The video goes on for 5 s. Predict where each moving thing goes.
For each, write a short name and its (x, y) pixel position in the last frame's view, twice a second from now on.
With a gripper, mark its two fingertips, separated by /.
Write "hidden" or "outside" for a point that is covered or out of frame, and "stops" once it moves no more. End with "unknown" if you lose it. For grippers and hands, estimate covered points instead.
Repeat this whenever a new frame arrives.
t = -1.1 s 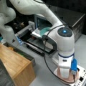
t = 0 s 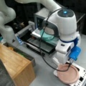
orange toy carrot: hidden hidden (72, 55) (73, 52) (64, 46) (54, 40) (45, 34) (39, 27) (38, 24) (42, 26) (45, 27)
gripper: (70, 59)/(73, 56) (68, 59)/(72, 56) (68, 55)/(74, 55) (71, 51)/(77, 52) (63, 48)/(68, 50) (52, 41)/(56, 44) (44, 33)/(48, 35) (38, 27)/(42, 28) (37, 24)/(40, 25) (41, 26)/(44, 27) (45, 27)/(48, 28)

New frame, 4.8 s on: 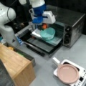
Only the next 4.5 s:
orange toy carrot: (44, 26) (46, 27) (47, 28) (49, 33) (49, 35) stops
gripper: (44, 27)/(47, 28) (46, 28)/(49, 28) (46, 28)/(50, 29) (45, 28)/(49, 29) (43, 28)/(50, 30) (43, 28)/(51, 30) (41, 31)/(51, 30) (41, 35)/(51, 32) (45, 37)/(55, 32) (46, 36)/(54, 30)

